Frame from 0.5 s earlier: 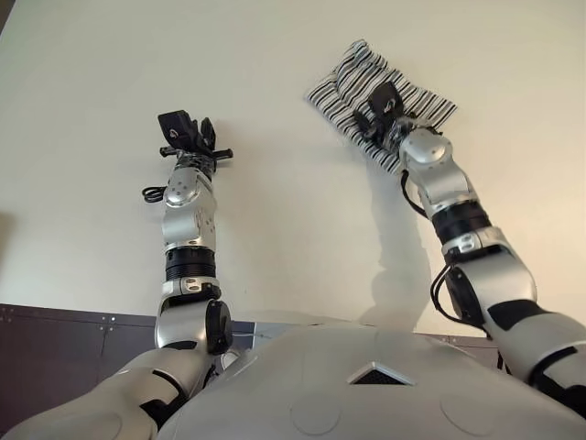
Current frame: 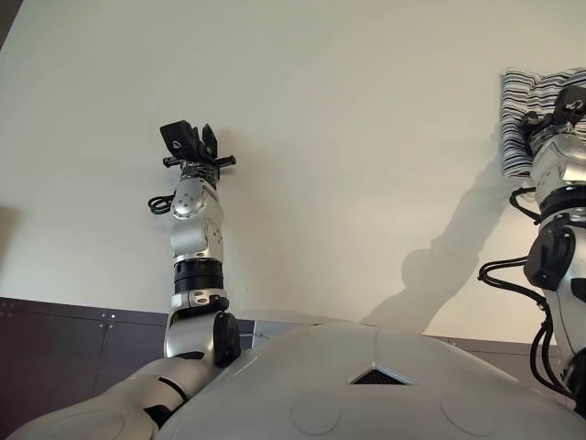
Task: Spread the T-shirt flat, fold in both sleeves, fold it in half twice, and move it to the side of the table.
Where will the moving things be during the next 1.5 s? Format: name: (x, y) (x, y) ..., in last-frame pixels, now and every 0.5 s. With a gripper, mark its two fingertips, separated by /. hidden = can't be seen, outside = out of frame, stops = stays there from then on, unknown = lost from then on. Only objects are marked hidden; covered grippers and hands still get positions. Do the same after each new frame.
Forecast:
right gripper: (531, 114)/(564, 104) (396, 27)/(418, 27) (365, 0)/(389, 0) outside

